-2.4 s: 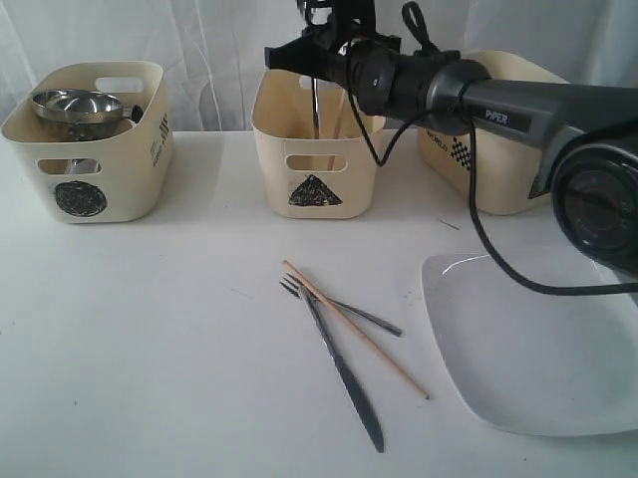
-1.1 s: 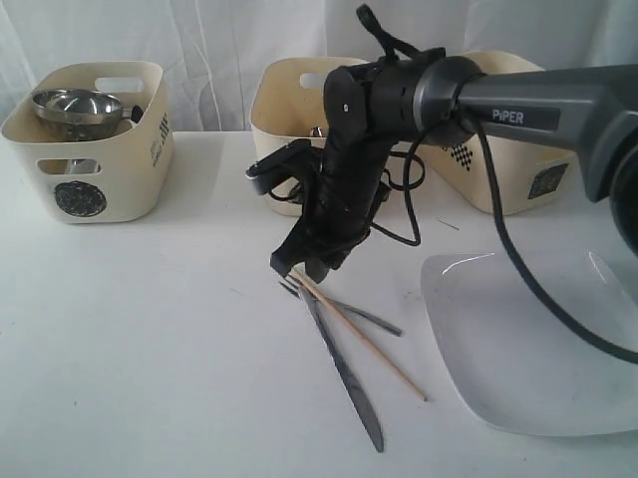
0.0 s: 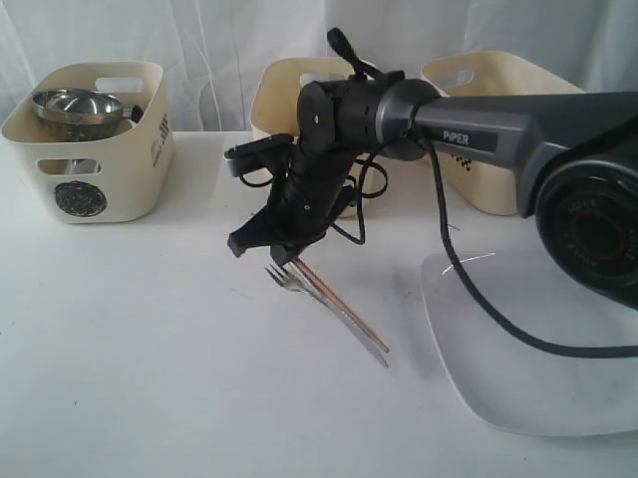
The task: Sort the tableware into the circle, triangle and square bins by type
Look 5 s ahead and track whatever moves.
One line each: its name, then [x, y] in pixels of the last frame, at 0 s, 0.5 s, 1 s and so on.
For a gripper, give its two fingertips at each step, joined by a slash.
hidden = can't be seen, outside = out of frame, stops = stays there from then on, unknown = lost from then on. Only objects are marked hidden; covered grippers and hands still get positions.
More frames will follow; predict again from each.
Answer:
metal table knife: [334, 310] [344, 283] [324, 203] [296, 127] [308, 89] [342, 85] [345, 106] hidden hidden hidden hidden
wooden chopstick: [330, 294] [340, 261] [326, 178] [310, 101] [325, 69] [354, 71] [348, 87] hidden hidden hidden hidden
black robot gripper: [277, 263]/[286, 261] [295, 231]/[304, 229] [294, 142]/[301, 144] [295, 59]/[300, 67] [331, 22]/[335, 30] [363, 17]/[369, 25] [351, 20]/[357, 28] [329, 62]/[335, 68] [316, 133]/[322, 135] [302, 204]/[309, 201] [300, 248]/[307, 246]

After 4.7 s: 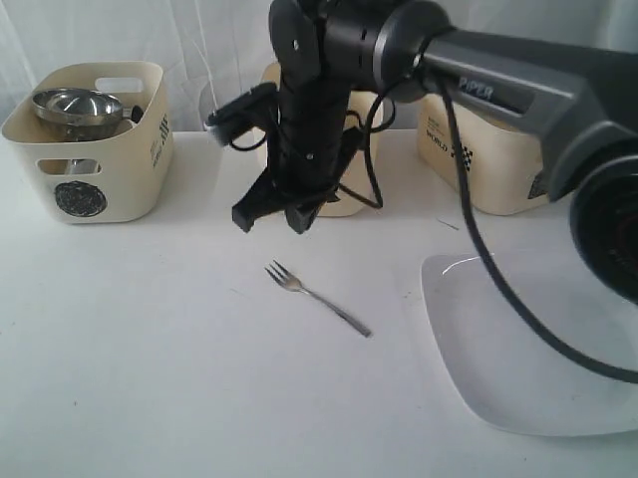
metal fork: [318, 298] [322, 295] [325, 292] [327, 269] [324, 164] [321, 60] hidden hidden hidden hidden hidden
black robot gripper: [297, 232]/[304, 228] [302, 259]/[310, 257] [306, 285]/[315, 286] [311, 283]/[320, 286] [313, 165]/[322, 168] [316, 47]/[323, 50] [311, 1]/[316, 11] [301, 3]/[304, 23] [327, 7]/[336, 42] [367, 12]/[387, 57] outside

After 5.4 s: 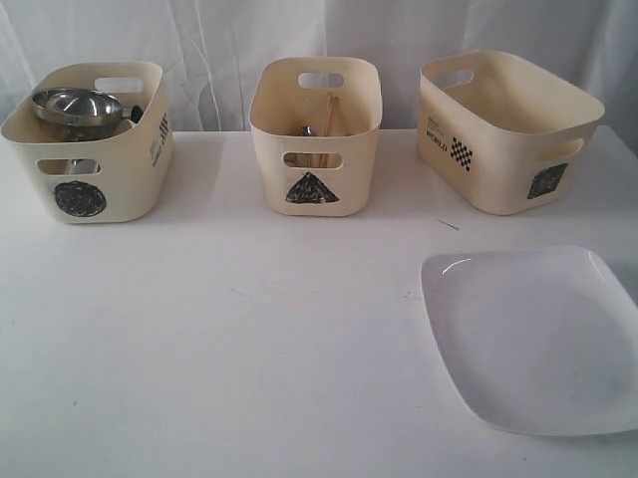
white square plate: [542, 341] [542, 341] [542, 341] [524, 335] [502, 329] [475, 321] [450, 317] [417, 317] [394, 300] hidden hidden
black robot gripper: outside [588, 354]/[610, 361] outside outside [595, 343]/[606, 354] [577, 330]/[588, 342] [549, 323]/[560, 334] [519, 314]/[531, 325] [500, 296]/[512, 306] outside outside

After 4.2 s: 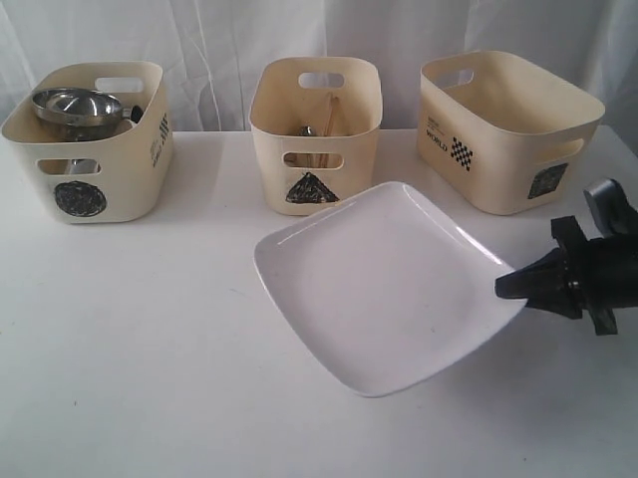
white square plate: [389, 288] hidden hidden [566, 16] [555, 84] [547, 104] stops
cream bin with square mark: [509, 132] [509, 132] [509, 132] [512, 134] [520, 140] stops
black robot gripper: [495, 287]/[506, 297] outside outside outside [625, 21]/[635, 26] outside outside outside outside outside outside

